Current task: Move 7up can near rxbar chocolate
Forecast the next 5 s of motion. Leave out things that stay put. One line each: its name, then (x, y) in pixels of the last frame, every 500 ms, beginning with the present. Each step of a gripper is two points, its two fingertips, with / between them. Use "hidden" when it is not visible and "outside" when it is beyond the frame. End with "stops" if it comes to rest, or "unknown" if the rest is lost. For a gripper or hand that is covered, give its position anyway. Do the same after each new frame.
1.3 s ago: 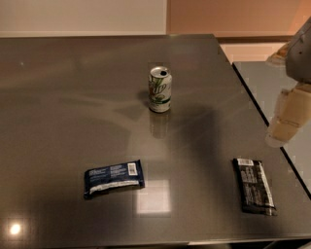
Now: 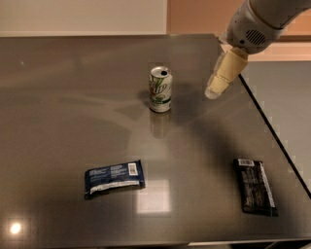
white and green 7up can: (160, 89) (160, 89) (160, 89) (160, 89) (160, 89) (161, 89) (166, 88) (183, 92) (204, 96) (223, 105) (239, 115)
robot gripper: (210, 95)/(220, 39) (189, 95)/(199, 44) (173, 98)/(183, 52) (163, 100)/(173, 56) (155, 99)/(164, 64) (157, 92)/(160, 74) (161, 90)/(164, 72) (180, 94)/(183, 74) (201, 98)/(205, 77) (221, 107)/(226, 84) (237, 116)/(243, 92)

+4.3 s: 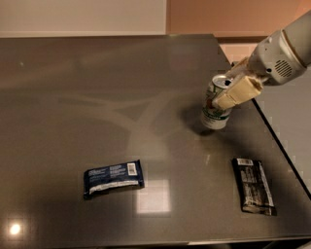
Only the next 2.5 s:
white and green 7up can: (218, 102) (234, 112) (242, 118) (246, 122) (248, 123) (248, 124)
robot gripper: (216, 105)/(220, 82) (231, 113)/(238, 89) (240, 120)/(247, 95) (244, 124)/(250, 99) (248, 132)/(257, 91) (251, 140)/(262, 83)

